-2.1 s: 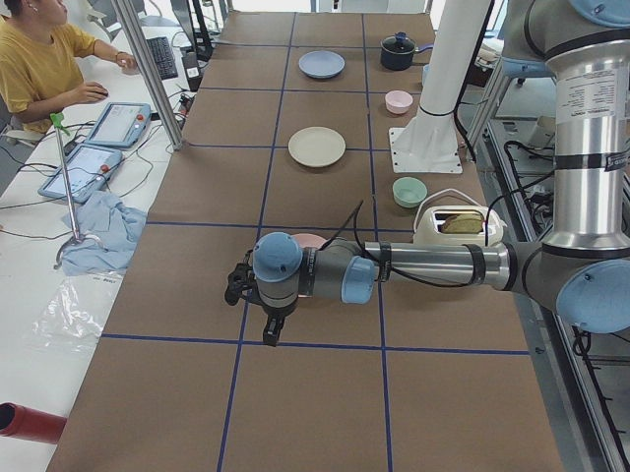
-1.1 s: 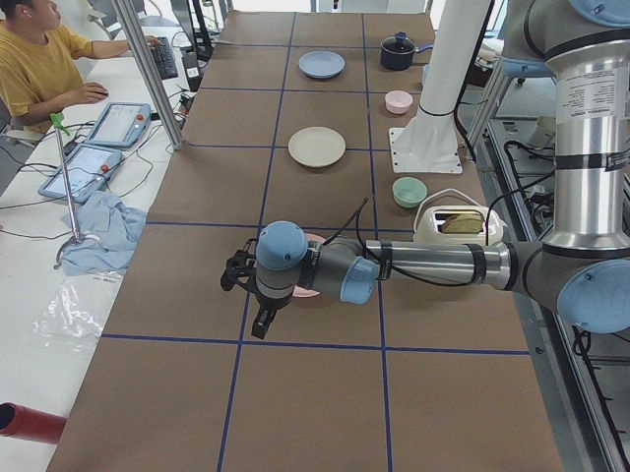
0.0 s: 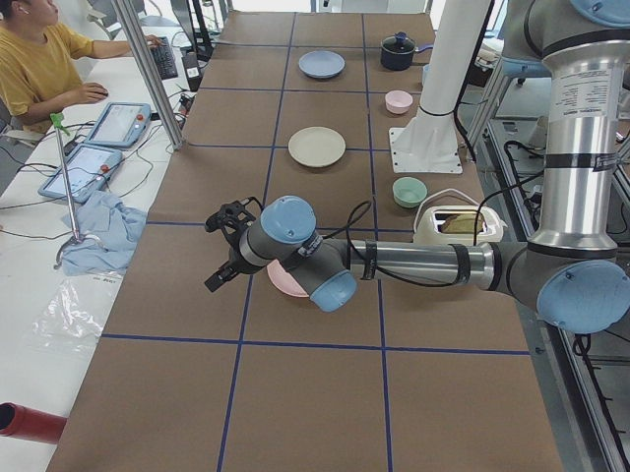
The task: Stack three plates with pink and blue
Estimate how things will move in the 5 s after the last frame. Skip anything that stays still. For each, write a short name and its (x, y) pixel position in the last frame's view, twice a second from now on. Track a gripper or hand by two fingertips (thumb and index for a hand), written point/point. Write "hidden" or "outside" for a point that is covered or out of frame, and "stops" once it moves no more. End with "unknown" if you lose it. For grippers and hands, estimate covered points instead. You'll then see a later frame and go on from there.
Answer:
pink plate: (303, 261) (303, 261) (303, 261) (303, 261) (303, 261) (304, 260) (307, 235) (308, 184) (313, 144) stops
hand on the right: (154, 45)/(161, 43) (153, 47)/(161, 46) (145, 52)/(153, 51) (136, 57)/(144, 57) (128, 62)/(135, 62) (128, 62)/(135, 62) (115, 48)/(119, 44) (89, 28)/(89, 21) (72, 15)/(68, 7) stops
robot's left gripper: (214, 283)/(243, 262) (249, 279)/(273, 256) (272, 297)/(288, 272) (283, 299)/(294, 275) (290, 292)/(293, 285) (292, 290)/(292, 289) (295, 265)/(295, 264) (293, 216)/(294, 215) (306, 164)/(307, 163) (316, 157)/(316, 156) (313, 163)/(314, 159)

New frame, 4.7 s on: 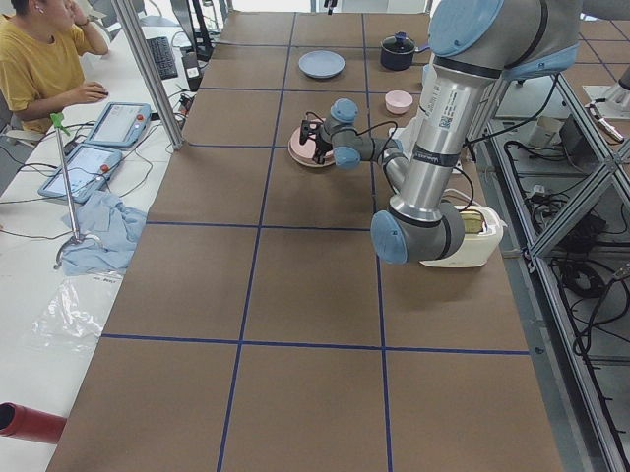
blue plate: (321, 64) (321, 64) (321, 64) (321, 64) (321, 64) (321, 64) (319, 65) (316, 67) (313, 79) (312, 111) (312, 134)
hand on the right: (72, 15)/(68, 6) (72, 15)/(68, 6) (72, 15)/(68, 6) (70, 15)/(66, 6) (68, 15)/(64, 7) (74, 19)/(72, 12) (78, 21)/(77, 16) (79, 23)/(78, 17) (80, 24)/(79, 18) stops
robot's left gripper: (315, 159)/(315, 158) (310, 164)/(312, 153) (288, 178)/(301, 160) (273, 198)/(291, 182) stops
robot's right gripper: (328, 16)/(324, 9) (328, 16)/(324, 9) (327, 21)/(325, 14) (326, 38)/(325, 30) (328, 50)/(327, 42) (328, 57)/(327, 50) (325, 57)/(324, 55) (320, 56)/(320, 56) (309, 66)/(309, 65) (309, 106)/(309, 106) (317, 123)/(317, 123)

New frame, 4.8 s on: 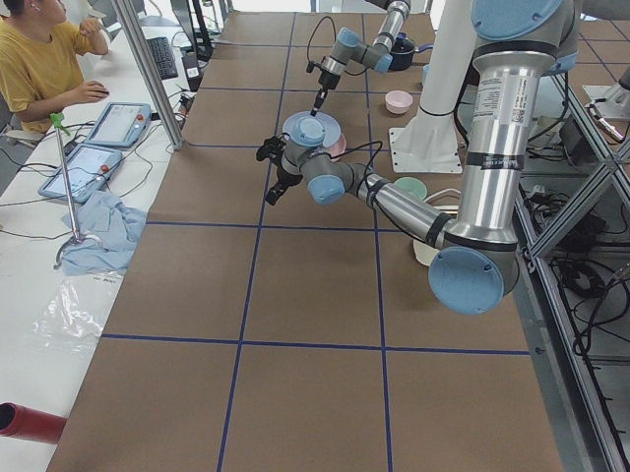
blue plate: (311, 131) (315, 138) (317, 144) stops
robot's left gripper: (272, 202)/(289, 185) (272, 202)/(289, 185) (272, 204)/(289, 187) (267, 231)/(283, 213) (253, 272)/(271, 250) (252, 335)/(271, 306) (269, 361)/(285, 328) (271, 349)/(287, 315) stops
robot's right gripper: (314, 119)/(315, 118) (317, 126)/(317, 124) (314, 114)/(316, 106) (305, 82)/(305, 70) (307, 46)/(303, 36) (319, 23)/(317, 13) (324, 17)/(324, 8) stops

